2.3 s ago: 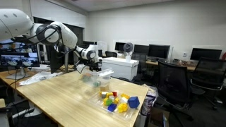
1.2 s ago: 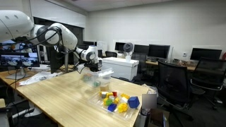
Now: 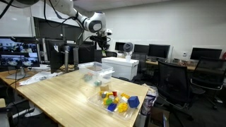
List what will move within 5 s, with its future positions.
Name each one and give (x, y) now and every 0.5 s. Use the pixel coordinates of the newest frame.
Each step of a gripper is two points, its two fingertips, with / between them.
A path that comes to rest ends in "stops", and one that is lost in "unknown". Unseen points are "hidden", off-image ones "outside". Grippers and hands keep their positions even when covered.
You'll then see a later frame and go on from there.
light green block: (104, 53) (121, 76) (115, 90) (118, 91) (122, 93) stops
gripper: (105, 53)/(102, 52) (121, 78)/(120, 76) (113, 92)/(113, 89) (109, 90)/(112, 84) (117, 71)/(118, 66) (104, 59)/(102, 55) (101, 70)/(97, 67) (101, 74)/(96, 72) (98, 74)/(92, 73) (97, 80)/(91, 78) (98, 79)/(92, 77)

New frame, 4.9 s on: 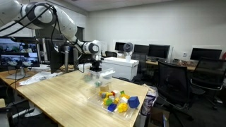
dark green block: (98, 84) (98, 84) (99, 84) (97, 83) (96, 83) (96, 83) (95, 83) (96, 79) (103, 74) (111, 89) (110, 94)
gripper: (98, 79)/(92, 77) (98, 80)/(92, 79) (99, 81)/(94, 79) (96, 80)/(90, 78) (101, 78)/(95, 77) (100, 82)/(95, 80) (97, 84)/(94, 83) (98, 81)/(96, 81) (102, 67)/(100, 66) (114, 91)/(113, 89) (112, 92)/(113, 88)

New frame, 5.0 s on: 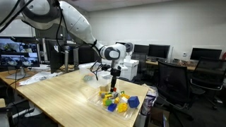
gripper: (112, 92)/(113, 88) (111, 72)/(110, 70) (100, 63)/(97, 62) (96, 69)/(91, 69) (99, 73)/(92, 72) (97, 73)/(90, 72) (96, 74)/(89, 73) (96, 75)/(89, 74) (96, 75)/(89, 73) (95, 73)/(92, 72) (96, 73)/(91, 72)

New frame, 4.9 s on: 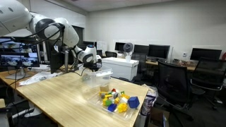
orange block: (88, 75) (87, 76) (88, 76) (88, 76) (91, 72) (100, 68) (112, 70) (109, 87) (108, 91) stops
gripper: (95, 73)/(93, 72) (94, 76)/(87, 74) (91, 76)/(89, 75) (95, 75)/(88, 72) (94, 75)/(90, 73) (101, 63)/(97, 62) (115, 68)/(111, 67) (113, 78)/(109, 75) (113, 69)/(108, 67) (101, 65)/(95, 64) (96, 70)/(89, 69)

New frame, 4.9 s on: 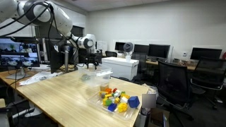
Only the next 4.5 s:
gripper: (96, 70)/(88, 69) (98, 70)/(91, 69) (93, 70)/(86, 69) (93, 67)/(86, 65) (95, 68)/(88, 67) (96, 69)/(90, 68) (97, 70)/(91, 68) (99, 73)/(92, 71) (98, 74)/(91, 72) (99, 76)/(91, 75)

